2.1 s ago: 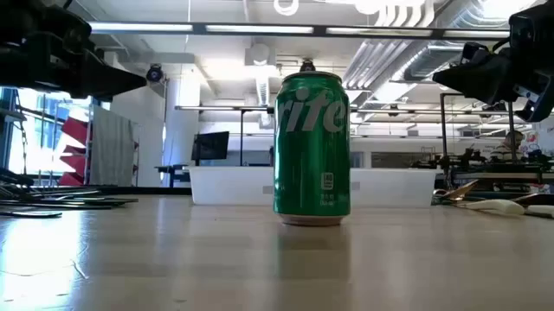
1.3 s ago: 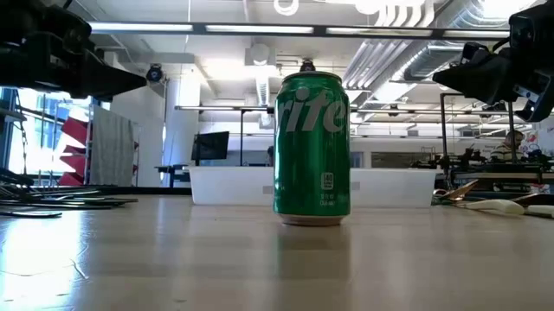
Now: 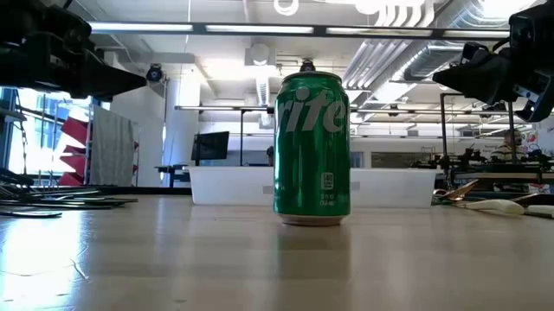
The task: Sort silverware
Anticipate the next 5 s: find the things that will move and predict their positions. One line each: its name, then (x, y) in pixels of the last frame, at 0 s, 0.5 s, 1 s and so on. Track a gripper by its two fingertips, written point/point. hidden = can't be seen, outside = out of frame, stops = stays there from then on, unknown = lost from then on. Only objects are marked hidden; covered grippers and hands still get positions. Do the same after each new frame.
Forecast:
cream-handled knife: (492, 206) (492, 206) (492, 206) (492, 206) (492, 206) (492, 206) (492, 206) (494, 206) (499, 207) (507, 207) (517, 205)
robot's left gripper: (146, 82)/(146, 82) (146, 82)/(146, 82) (146, 82)/(146, 82) (147, 77)/(147, 77) (149, 34)/(149, 34) (171, 46)/(171, 46) (181, 64)/(181, 64) (180, 57)/(180, 57) (179, 56)/(179, 56) stops
robot's right gripper: (434, 82)/(434, 82) (434, 82)/(434, 82) outside outside outside (478, 99)/(478, 99) (482, 190)/(498, 191) (478, 197)/(498, 195) (482, 205)/(504, 202) (489, 216)/(494, 216) (519, 164)/(520, 164)

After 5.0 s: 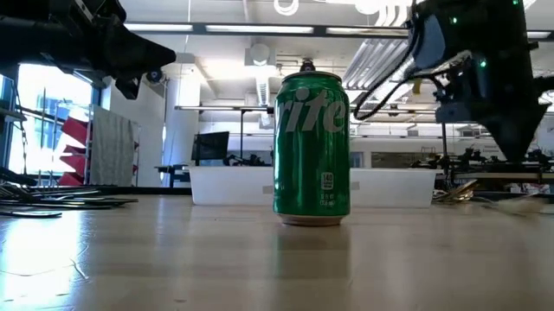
cream-handled knife: (518, 205) (471, 206) (465, 206) (480, 207) (496, 209) (507, 202) (502, 165) (473, 120) (383, 154) (369, 187) hidden
robot's right gripper: (518, 158)/(519, 158) (471, 137)/(471, 137) (454, 202)/(471, 204) (450, 211)/(474, 212) (488, 208)/(514, 207) (497, 228)/(512, 227) (551, 177)/outside (467, 127)/(467, 126) (357, 150)/(356, 150) (377, 195)/(375, 195) (383, 195)/(378, 193)

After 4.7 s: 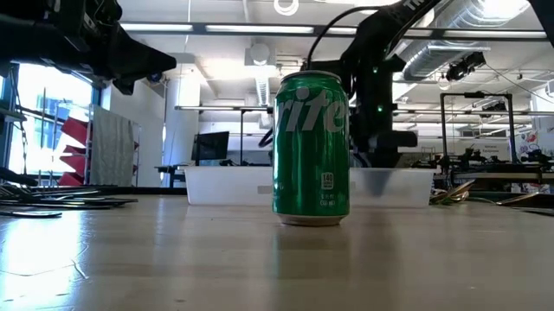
cream-handled knife: hidden hidden hidden hidden hidden hidden hidden hidden hidden (541, 168) (450, 155)
robot's right gripper: (377, 196)/(373, 194) (394, 176)/(390, 175) (367, 147)/(365, 152) (354, 182)/(354, 182) (355, 151)/(355, 152) (487, 125)/(487, 125) outside outside outside outside (460, 112)/(461, 112)

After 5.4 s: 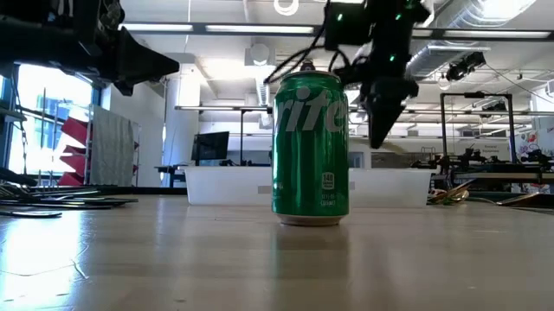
cream-handled knife: (377, 143) (376, 180) hidden hidden hidden hidden hidden hidden hidden hidden hidden
cream knife with dark blade: (541, 212) (541, 212) (541, 212) (541, 212) (541, 212) (527, 201) (505, 184) (459, 121) (381, 148) (378, 188) (374, 193)
robot's right gripper: (376, 148)/(375, 147) (382, 185)/(378, 183) (378, 141)/(376, 139) (485, 101)/(489, 105) outside outside outside (473, 117)/(474, 117) (377, 157)/(376, 156) (370, 186)/(368, 185) (371, 174)/(368, 172)

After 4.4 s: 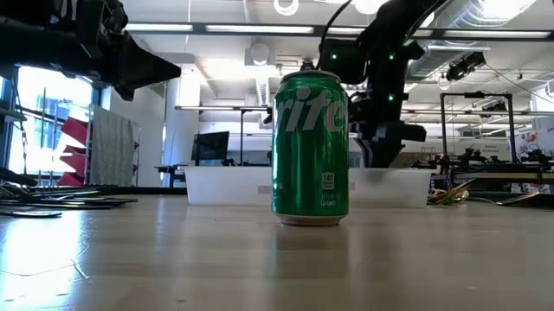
cream knife with dark blade: (379, 187) (375, 192) (371, 197) (367, 202) (369, 202) (374, 201) stops
translucent white plastic bin: (307, 187) (303, 187) (299, 187) (294, 187) (297, 187) (305, 187) stops
robot's right gripper: (373, 183)/(372, 182) (371, 185)/(369, 183) (353, 138)/(352, 136) (337, 153)/(337, 152) (337, 187)/(335, 185) (345, 186)/(346, 186) (345, 185)/(347, 184) (347, 183)/(348, 183) (343, 152)/(345, 151) (407, 97)/(412, 107) outside

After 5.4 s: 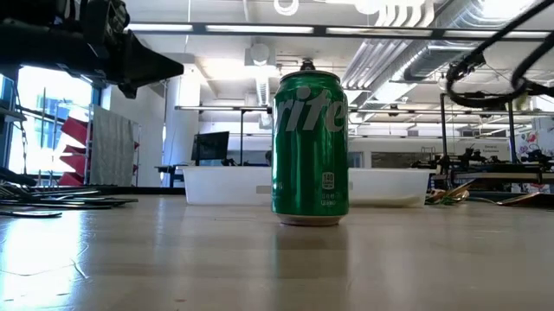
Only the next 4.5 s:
cream-handled knife: hidden hidden (530, 174) (432, 118) (370, 165) (374, 193) (377, 200) stops
robot's right gripper: outside outside outside (406, 116)/(407, 116) (366, 166)/(365, 166) (378, 186)/(375, 184) (382, 144)/(379, 141) (514, 147)/(502, 152) outside outside

